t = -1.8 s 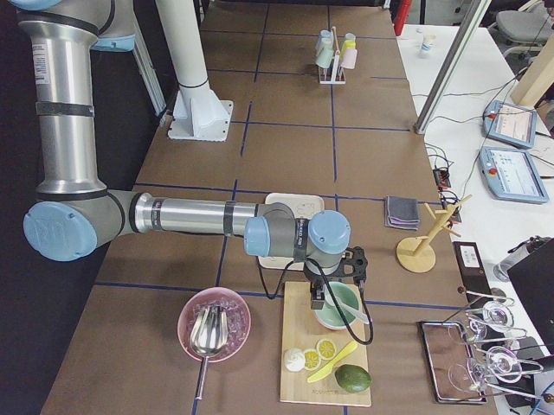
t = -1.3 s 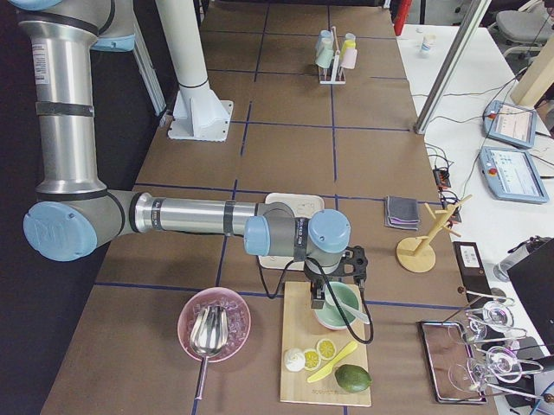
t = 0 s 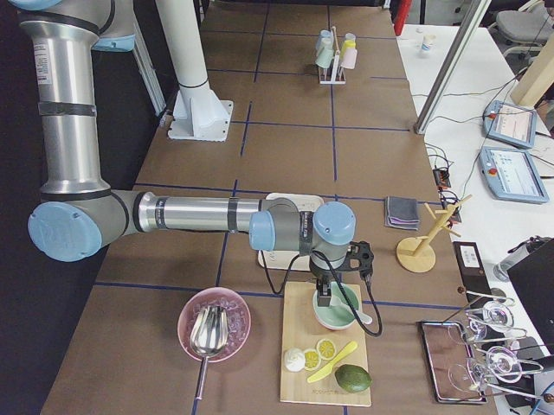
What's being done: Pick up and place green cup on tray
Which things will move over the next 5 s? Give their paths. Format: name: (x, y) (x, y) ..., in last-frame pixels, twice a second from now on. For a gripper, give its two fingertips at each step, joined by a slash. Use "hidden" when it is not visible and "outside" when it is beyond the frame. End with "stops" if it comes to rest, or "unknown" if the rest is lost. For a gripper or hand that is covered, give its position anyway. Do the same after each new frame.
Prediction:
cream rectangular tray: (293, 231) (293, 231) (293, 231) (293, 231) (293, 231) (293, 231) (293, 231) (293, 231) (294, 227) (296, 222) (300, 213)
robot's right gripper: (320, 268)/(321, 299) (322, 264)/(321, 294) (316, 252)/(314, 280) (303, 244)/(299, 271) (291, 247)/(288, 272) (287, 251)/(284, 274) (283, 254)/(281, 272) (282, 257)/(280, 275) (281, 262)/(280, 272) (281, 265)/(281, 266) (288, 244)/(288, 245)

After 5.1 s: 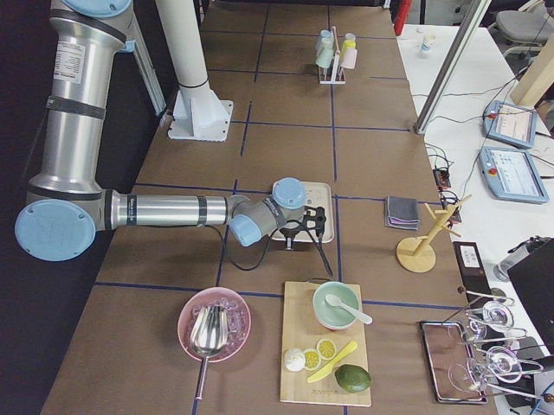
cream rectangular tray: (302, 211) (312, 182) (322, 154) (316, 140) (311, 125) (307, 121) (306, 126) stops
robot's right gripper: (290, 241)/(289, 242) (298, 218)/(298, 219) (309, 183)/(309, 185) (305, 148)/(305, 149) (297, 140)/(297, 141) (296, 140)/(296, 141) (297, 138)/(295, 145) (298, 131)/(296, 149) (307, 128)/(303, 147) (320, 130)/(314, 148) (327, 154)/(324, 174)

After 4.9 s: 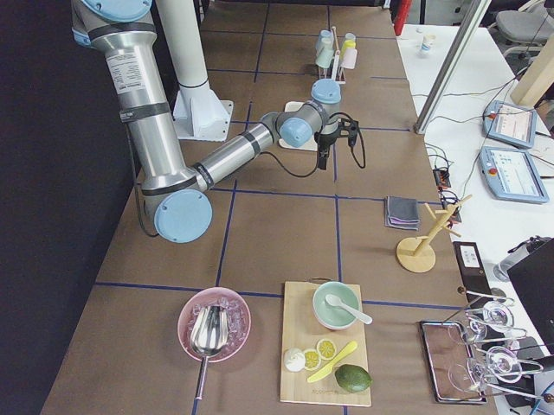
robot's left gripper: outside outside outside outside/(318, 2) (323, 13)/(308, 17) (319, 33)/(305, 32) (316, 50)/(304, 45) (317, 57)/(305, 50) (325, 60)/(313, 52) (329, 63)/(318, 55) (331, 62)/(319, 55)
robot's right gripper: (326, 149)/(323, 169) (326, 178)/(326, 199) (322, 203)/(326, 225) (317, 218)/(321, 242) (313, 221)/(318, 245) stops

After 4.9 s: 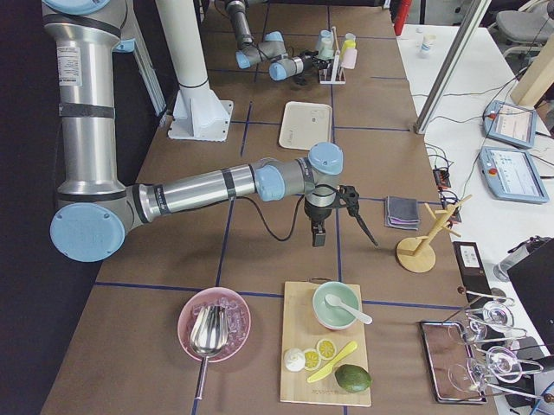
pale green cup: (325, 57) (325, 57) (325, 57) (325, 56) (326, 55) (327, 52) (328, 50) (327, 47) (326, 44) (328, 31) (328, 22)
robot's left gripper: (330, 62)/(319, 55) (332, 62)/(320, 55) (332, 64)/(320, 56) (334, 62)/(322, 55) (335, 59)/(325, 54) (336, 56)/(327, 52) (336, 55)/(327, 50) (335, 52)/(326, 48) (334, 48)/(325, 43) (336, 39)/(327, 35) (337, 23)/(327, 22)

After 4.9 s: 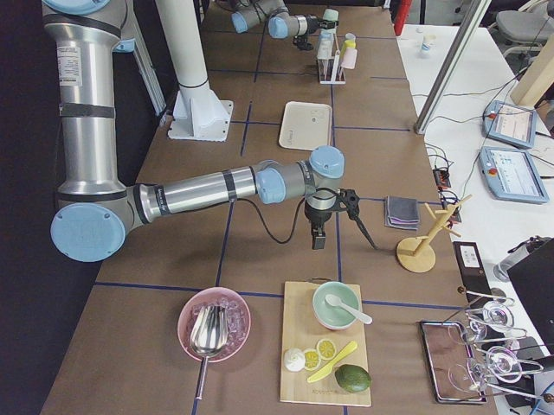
pale green cup: (329, 20) (324, 30) (319, 41) (316, 54) (316, 71) (314, 86) (310, 94) (310, 102) (311, 109) (312, 112) (313, 116)
robot's left gripper: (338, 25)/(328, 23) (331, 26)/(321, 31) (324, 40)/(314, 49) (324, 52)/(314, 63) (326, 77)/(316, 87) (322, 91)/(312, 99) (317, 99)/(308, 106) (316, 106)/(307, 113) (319, 112)/(310, 118) stops

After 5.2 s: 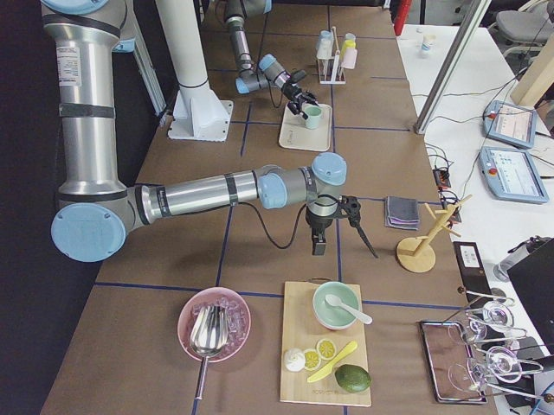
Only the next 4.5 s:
robot's left gripper: (319, 112)/(309, 120) (319, 110)/(308, 119) (320, 99)/(308, 108) (334, 75)/(322, 85) (344, 40)/(336, 48) (342, 8)/(337, 15) outside/(321, 5) outside/(313, 4) outside/(311, 3) outside/(306, 4)
robot's right gripper: (313, 229)/(316, 253) (313, 229)/(316, 253) (313, 229)/(316, 253) (315, 228)/(317, 252) (316, 226)/(319, 251) (317, 224)/(320, 249) (318, 224)/(320, 250) (322, 239)/(323, 268) (311, 271)/(313, 303) (306, 276)/(307, 308)

